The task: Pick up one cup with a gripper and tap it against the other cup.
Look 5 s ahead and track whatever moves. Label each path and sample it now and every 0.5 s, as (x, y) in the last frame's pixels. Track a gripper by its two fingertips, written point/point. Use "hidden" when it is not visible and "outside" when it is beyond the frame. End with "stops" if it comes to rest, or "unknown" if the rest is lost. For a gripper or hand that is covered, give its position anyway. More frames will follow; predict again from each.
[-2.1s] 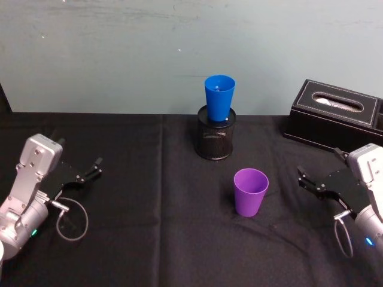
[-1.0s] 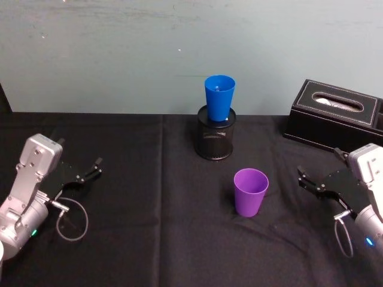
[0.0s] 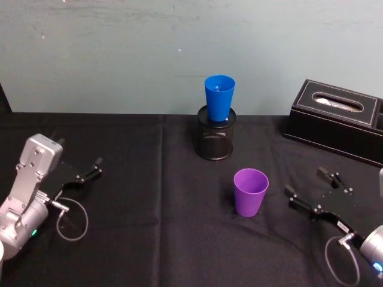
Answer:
robot's right gripper: (287, 190)/(318, 172) (268, 204)/(297, 184) (248, 204)/(276, 183) (238, 203)/(265, 182) (233, 197)/(259, 176) (233, 197)/(259, 176) (233, 197)/(260, 176) (233, 197)/(260, 176) (233, 197)/(260, 176) (234, 196)/(259, 177) (236, 194)/(256, 178)

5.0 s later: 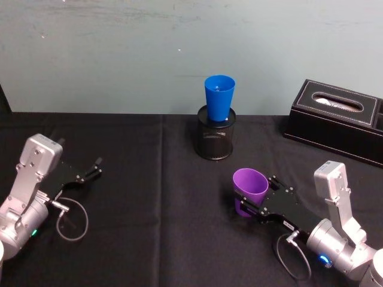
purple plastic cup: (250, 191) (250, 191) (250, 191) (254, 182) (261, 166) (269, 149) (274, 139) (273, 136) (270, 130) (264, 123) (258, 116)
robot's right gripper: (236, 194)/(256, 178) (236, 194)/(256, 178) (236, 194)/(256, 178) (237, 191)/(257, 176) (245, 171)/(266, 157) (255, 151)/(277, 137) (261, 140)/(284, 126) (260, 141)/(283, 128) (257, 132)/(280, 120) (250, 124)/(274, 112) (246, 115)/(269, 104)

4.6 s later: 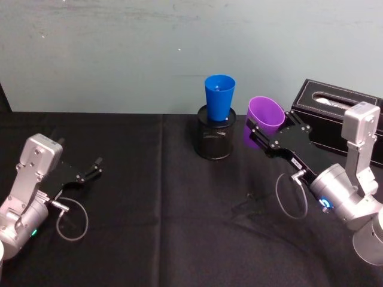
purple plastic cup: (263, 121) (257, 115) (252, 108) (247, 102) (243, 97) (240, 93) (238, 91) (237, 90) (242, 92) (249, 96) (253, 101)
robot's right gripper: (249, 122)/(272, 110) (245, 112)/(268, 101) (237, 107)/(259, 96) (233, 100)/(255, 89) (230, 96)/(251, 84) (225, 93)/(247, 82) (224, 91)/(246, 80) (223, 89)/(244, 77) (227, 92)/(248, 80) (237, 97)/(259, 85) (243, 105)/(266, 92)

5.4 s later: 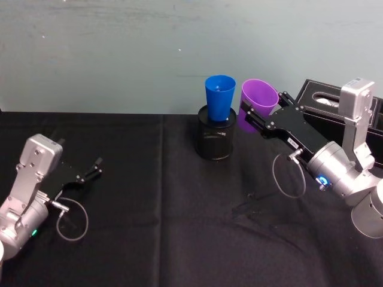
purple plastic cup: (257, 104) (263, 118) (269, 132) (274, 146) (271, 156) (269, 167) (269, 169) (254, 176) (248, 182) (248, 187) (249, 192)
robot's right gripper: (243, 104)/(265, 92) (243, 106)/(265, 94) (254, 121)/(275, 109) (261, 148)/(282, 135) (257, 168)/(277, 154) (255, 170)/(275, 156) (256, 170)/(276, 155) (241, 178)/(259, 162) (235, 184)/(253, 168) (235, 189)/(253, 173) (236, 194)/(254, 178)

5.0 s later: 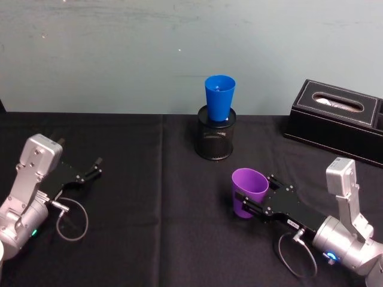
robot's right gripper: (236, 194)/(254, 178) (237, 194)/(254, 178) (236, 194)/(253, 178) (236, 195)/(253, 179) (235, 196)/(252, 179) (235, 196)/(252, 179) (233, 199)/(256, 177) (233, 199)/(256, 177) (233, 196)/(256, 173) (233, 189)/(257, 165) (234, 186)/(258, 162)

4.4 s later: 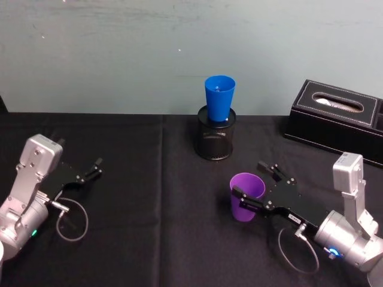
robot's right gripper: (233, 190)/(257, 167) (234, 186)/(258, 162) (239, 181)/(265, 159) (258, 167)/(287, 150) (272, 166)/(302, 153) (271, 174)/(302, 161) (270, 179)/(300, 166) stops

